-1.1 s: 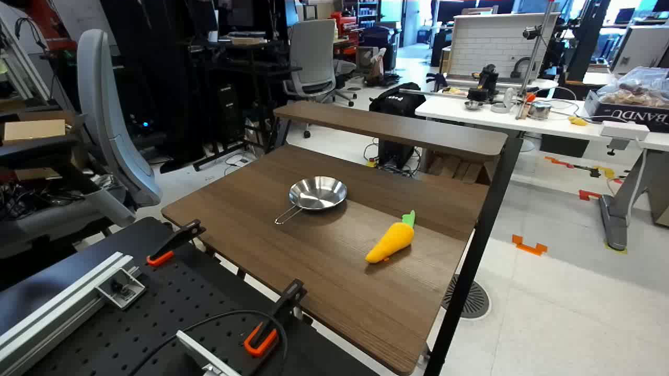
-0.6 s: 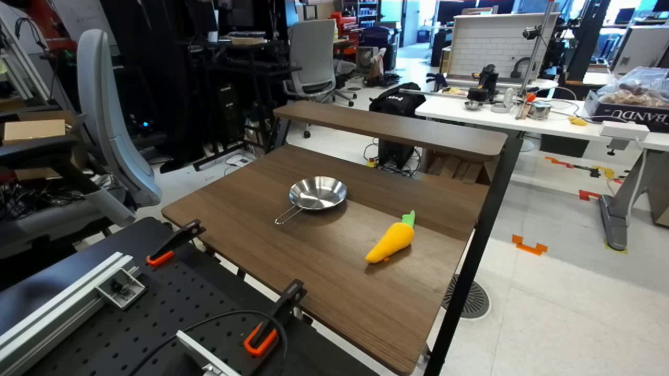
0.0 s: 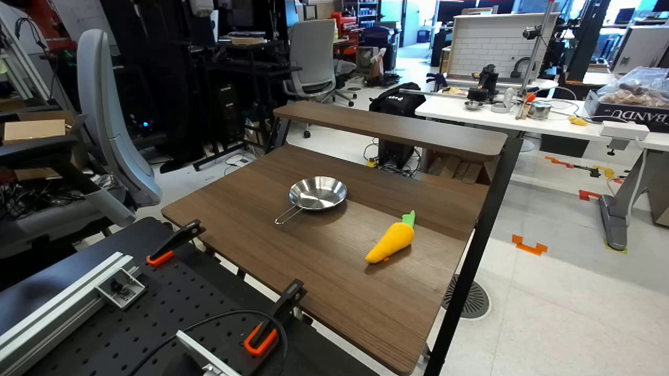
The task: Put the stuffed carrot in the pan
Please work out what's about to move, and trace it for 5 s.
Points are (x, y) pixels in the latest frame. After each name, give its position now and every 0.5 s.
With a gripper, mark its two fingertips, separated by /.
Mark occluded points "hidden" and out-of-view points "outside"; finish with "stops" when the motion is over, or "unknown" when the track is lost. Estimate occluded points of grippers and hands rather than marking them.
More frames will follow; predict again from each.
orange stuffed carrot: (393, 239) (393, 239) (393, 239) (393, 239) (393, 239) (393, 239) (393, 239) (393, 239) (392, 239) (391, 237) (391, 225)
gripper: (205, 42)/(163, 42) (211, 71)/(171, 65) (244, 126)/(206, 111) (293, 170)/(254, 150) (359, 190)/(316, 172) (397, 203)/(353, 188) (417, 215)/(374, 201) (418, 231)/(377, 217) (414, 241)/(377, 228) (404, 242)/(389, 237) (400, 234)/(395, 233)

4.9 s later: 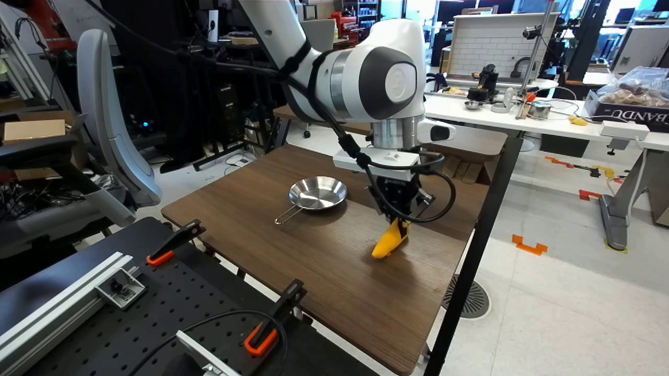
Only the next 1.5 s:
orange stuffed carrot: (393, 234) (384, 202) (356, 170) (328, 165)
gripper: (401, 238)/(395, 236) (394, 210)/(389, 209) (364, 173)/(359, 172) (333, 166)/(329, 165)

